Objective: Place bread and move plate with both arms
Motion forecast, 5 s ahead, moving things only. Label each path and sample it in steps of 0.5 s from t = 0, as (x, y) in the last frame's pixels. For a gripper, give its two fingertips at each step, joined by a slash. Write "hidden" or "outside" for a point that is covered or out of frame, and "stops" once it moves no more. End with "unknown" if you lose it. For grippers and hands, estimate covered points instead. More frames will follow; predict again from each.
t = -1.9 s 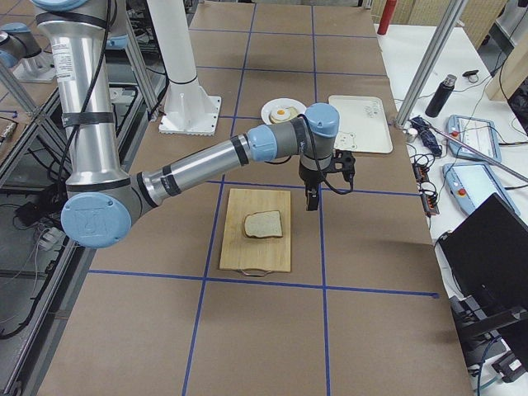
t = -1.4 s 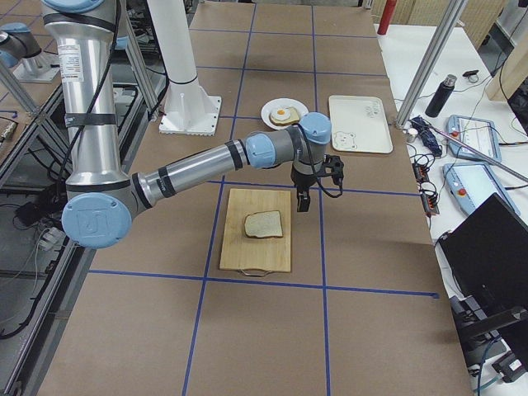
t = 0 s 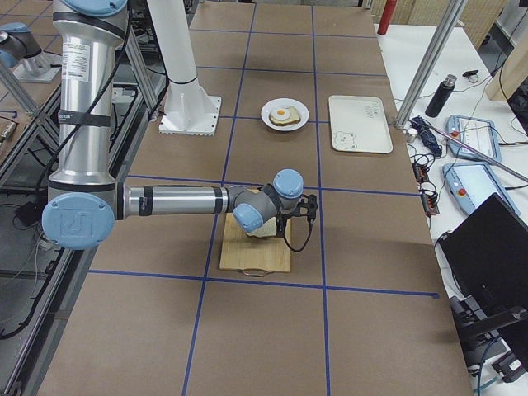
plain bread slice: (263, 224) (263, 224) (263, 224) (263, 224) (263, 224) hidden hidden hidden (283, 111) hidden hidden
robot's right gripper: (282, 210)/(281, 233) (277, 219)/(275, 240) (274, 226)/(273, 241) (272, 231)/(271, 240) (270, 234)/(270, 237) (272, 220)/(272, 221) (294, 176)/(294, 177) (298, 118)/(298, 119) (290, 101)/(290, 101) (291, 104)/(291, 105) (289, 112)/(289, 114)

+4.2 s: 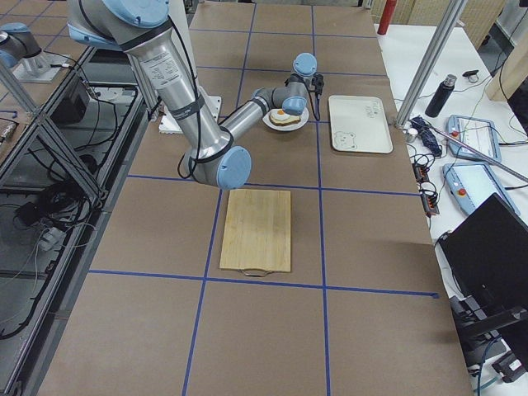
robot's left gripper: outside outside (305, 3)/(307, 6) (300, 44)/(303, 45) (281, 88)/(285, 87) (275, 99)/(278, 97) (277, 101)/(279, 98) (277, 104)/(279, 101) (277, 107)/(278, 105) (276, 110)/(277, 108) (276, 111)/(276, 110)
robot's right gripper: (291, 100)/(291, 101) (289, 110)/(289, 111) (295, 110)/(296, 118) (317, 119)/(318, 138) (328, 139)/(331, 158) stops

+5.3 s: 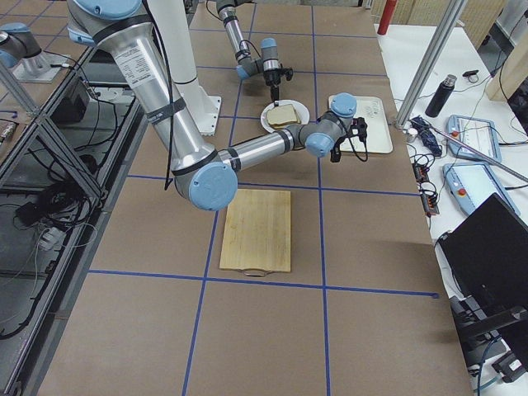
plain bread slice: (282, 114) (288, 110) (310, 109) (336, 109) (348, 110) (359, 111) (364, 113) (364, 115) stops
round white plate: (285, 116) (291, 113) (313, 112) (339, 112) (349, 112) (359, 113) (363, 114) (362, 117) stops
bread slice with fried egg: (284, 118) (290, 114) (312, 113) (338, 112) (349, 113) (359, 114) (364, 116) (363, 118) stops
robot's left gripper: (276, 111)/(276, 110) (282, 106)/(283, 106) (301, 102)/(301, 101) (324, 108)/(325, 107) (340, 108)/(341, 107) (345, 111)/(345, 110) (341, 115)/(347, 110) (328, 98)/(340, 87) (323, 89)/(334, 79) (331, 73)/(336, 71) (345, 38)/(346, 46)
robot's right gripper: (330, 141)/(333, 160) (332, 140)/(335, 159) (339, 142)/(342, 163) (341, 150)/(342, 172) (337, 156)/(338, 178) (334, 160)/(335, 183) (334, 161)/(334, 183) (336, 158)/(336, 181) (340, 160)/(340, 182) (350, 168)/(351, 190) (352, 179)/(355, 201)

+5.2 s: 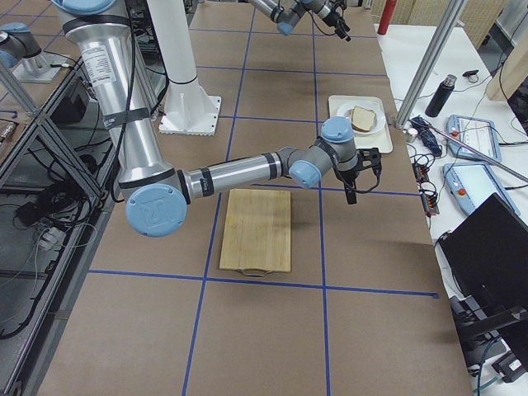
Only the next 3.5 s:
robot's left gripper: (349, 20)/(348, 31) (337, 0)/(334, 11) (319, 9)/(317, 15) (314, 9)/(313, 15) (303, 6)/(301, 12) (292, 3)/(289, 9) stops
robot's right gripper: (352, 185)/(355, 206) (354, 199)/(356, 222) (342, 202)/(347, 225) (332, 201)/(337, 225) (322, 205)/(327, 229) (302, 211)/(306, 235) stops

